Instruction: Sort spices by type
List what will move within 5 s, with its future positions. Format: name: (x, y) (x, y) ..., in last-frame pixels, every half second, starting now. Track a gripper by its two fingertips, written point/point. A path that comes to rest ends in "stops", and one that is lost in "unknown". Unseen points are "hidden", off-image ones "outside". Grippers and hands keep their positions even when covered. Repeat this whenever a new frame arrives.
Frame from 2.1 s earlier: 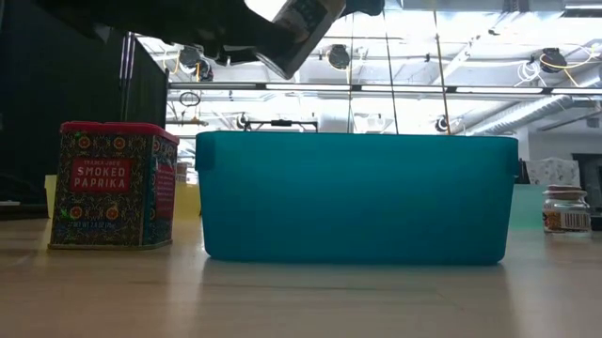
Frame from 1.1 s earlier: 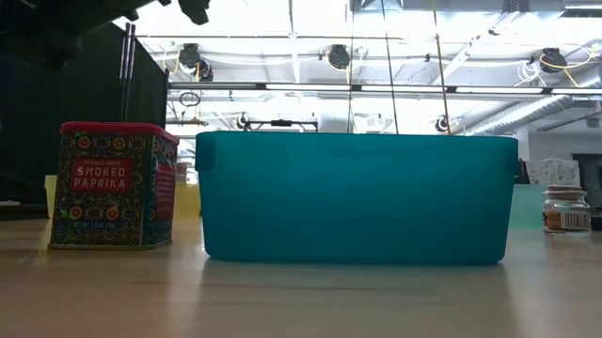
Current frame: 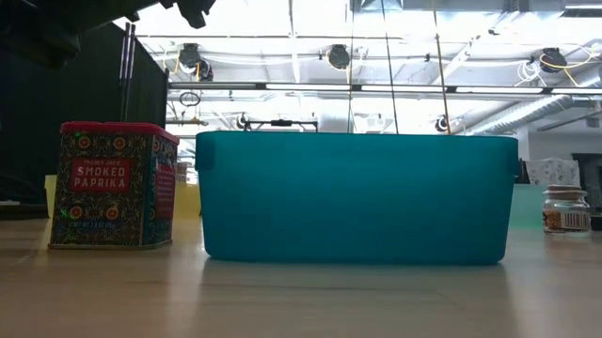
clear spice jar with dark label: hidden hidden (315, 12) (315, 12) (316, 13) (317, 14) (313, 18) (258, 43) (187, 89) hidden hidden
robot's left gripper: outside (248, 5)/outside outside outside outside outside outside (269, 17)/(285, 3) (167, 98)/(189, 95) (159, 129)/(183, 127) (142, 157)/(168, 156)
robot's right gripper: outside outside (300, 1)/(307, 8) (301, 2)/(307, 9) (302, 4)/(308, 10) (302, 3)/(308, 10) (301, 3)/(308, 12) (328, 20)/(338, 27) (352, 68)/(363, 65) (355, 88)/(366, 87) (351, 83)/(361, 84)

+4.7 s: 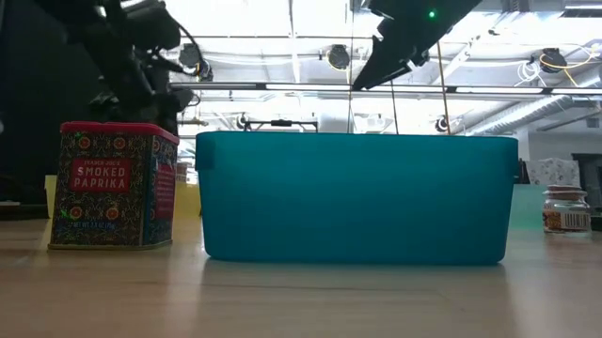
robot's left gripper: (148, 141)/(173, 141) (140, 165)/(166, 164) (148, 168)/(172, 165) (146, 169)/(173, 166) (150, 154)/(176, 151) (178, 137)/(198, 126) (189, 74)/(185, 53) (165, 54)/(146, 20) (25, 70)/outside outside outside
robot's right gripper: (355, 88)/(366, 86) (351, 83)/(361, 84) (349, 80)/(359, 81) (347, 79)/(358, 80) (348, 79)/(358, 80) (346, 77)/(358, 79) (343, 57)/(355, 67) (312, 18)/(324, 31) (317, 22)/(325, 37) (321, 26)/(328, 40) (334, 50)/(338, 56)

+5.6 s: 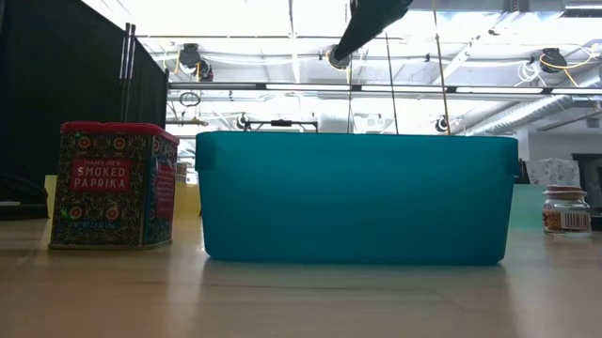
dark spice tin with red end: hidden hidden hidden hidden hidden (181, 5) (227, 61) (260, 136) hidden hidden hidden
robot's left gripper: outside outside outside outside outside outside (239, 45)/(241, 38) (257, 127)/(253, 128) (277, 149)/(274, 150) (262, 178)/(260, 177) (263, 185)/(262, 184)
robot's right gripper: (337, 57)/(337, 58) (337, 57)/(338, 58) (337, 56)/(337, 59) (337, 56)/(337, 59) (337, 56)/(338, 59) (389, 74)/(380, 73) (446, 25)/(429, 49) (447, 10)/(433, 40) (444, 12)/(431, 40) (435, 21)/(427, 47) (436, 22)/(428, 48)

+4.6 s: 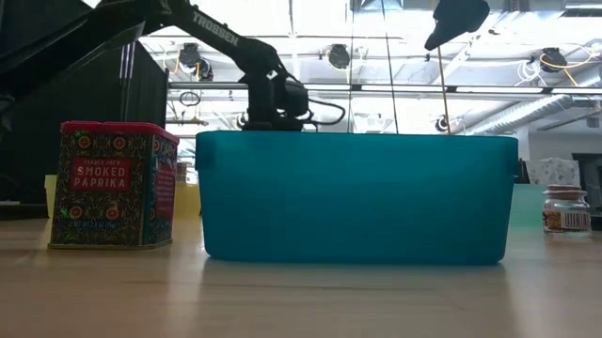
small glass jar with barcode label: (566, 211) (566, 211) (566, 211) (566, 211) (566, 211) (566, 211) (566, 211) (566, 211) (566, 211) (557, 203) (508, 163)
robot's left gripper: (259, 182)/(257, 181) (265, 185)/(263, 183) (269, 186)/(266, 185) (272, 186)/(268, 185) (280, 112)/(280, 106) outside outside outside outside outside outside
robot's right gripper: (434, 21)/(427, 47) (436, 22)/(428, 48) (436, 22)/(428, 48) (436, 22)/(428, 48) (430, 34)/(429, 54) (461, 80)/(475, 95) (551, 94)/(565, 99) (513, 98)/(538, 102) (543, 156)/(577, 160) (544, 196)/(582, 198) (554, 208)/(580, 209)

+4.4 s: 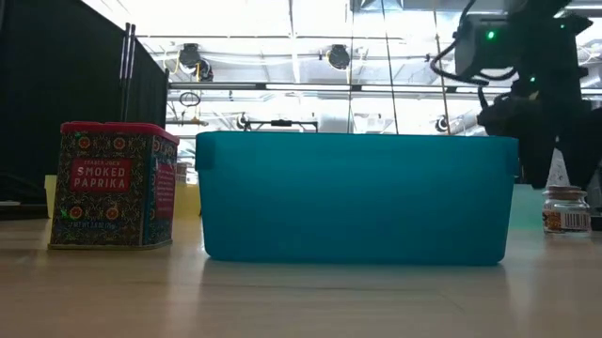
small glass jar with barcode label: (566, 211) (518, 171) (469, 131) (420, 100) (369, 108) (377, 139) hidden hidden hidden hidden hidden
robot's right gripper: (541, 189)/(578, 191) (548, 208)/(580, 209) (548, 184)/(565, 185) (408, 82)/(420, 91) (367, 95)/(375, 105) (374, 128)/(381, 135) (380, 127)/(385, 136) (387, 157)/(392, 163) (378, 169)/(383, 174) (391, 197)/(395, 199) (387, 196)/(392, 200)

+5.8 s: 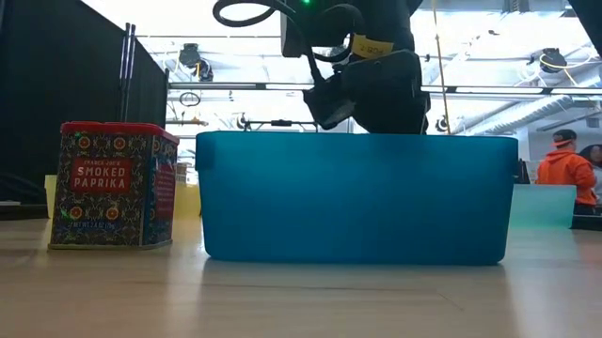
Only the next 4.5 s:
smoked paprika tin with red lid: (114, 185) (114, 185) (114, 185) (114, 185) (114, 185) (114, 185) (114, 185) (144, 145) (194, 78) (244, 11)
robot's left gripper: outside outside outside (168, 71)/(150, 55) (166, 99)/(133, 90) (161, 129)/(124, 115) (158, 143)/(117, 128) (154, 173)/(124, 167) (184, 92)/(154, 81) outside
robot's right gripper: (401, 195)/(405, 198) (384, 122)/(388, 130) (415, 50)/(412, 62) (410, 37)/(405, 57) (409, 35)/(405, 57) (405, 38)/(403, 59) (403, 41)/(402, 61) (398, 39)/(399, 58) (394, 34)/(396, 55) (367, 12)/(370, 32)

